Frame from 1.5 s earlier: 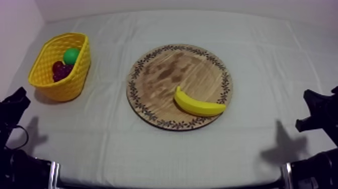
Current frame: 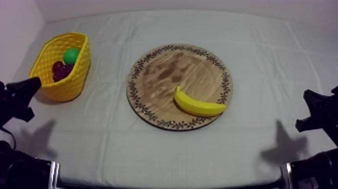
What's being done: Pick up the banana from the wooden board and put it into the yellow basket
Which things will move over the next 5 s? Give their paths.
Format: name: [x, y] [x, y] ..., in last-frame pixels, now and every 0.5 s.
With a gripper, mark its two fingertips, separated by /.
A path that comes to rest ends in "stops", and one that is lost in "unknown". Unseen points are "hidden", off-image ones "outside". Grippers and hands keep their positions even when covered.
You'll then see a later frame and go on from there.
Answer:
robot's left gripper: [42, 84]/[42, 84] [46, 49]/[46, 49] [90, 28]/[90, 28] [164, 40]/[164, 40] [198, 62]/[198, 62] [207, 65]/[207, 65] [205, 63]/[204, 77] [206, 51]/[208, 98] [200, 71]/[203, 111] [196, 84]/[200, 118] [196, 92]/[198, 110]

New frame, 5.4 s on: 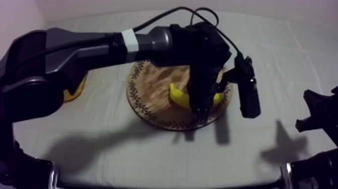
yellow banana: [195, 99] [203, 75] [187, 58] [137, 40] [90, 32] [63, 36] [55, 47] [63, 62] hidden hidden hidden
robot's left gripper: [195, 94]/[197, 106] [206, 68]/[210, 82] [189, 49]/[198, 62] [140, 27]/[154, 30] [90, 20]/[102, 18] [55, 26]/[67, 22] [52, 37]/[62, 34] [63, 57]/[73, 55] [53, 57]/[77, 53] [53, 47]/[69, 44] [44, 47]/[51, 47]

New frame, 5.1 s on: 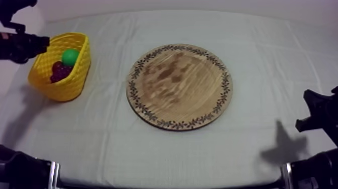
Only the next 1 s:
robot's left gripper: [42, 51]/[46, 51] [31, 80]/[31, 80] [29, 96]/[29, 96]

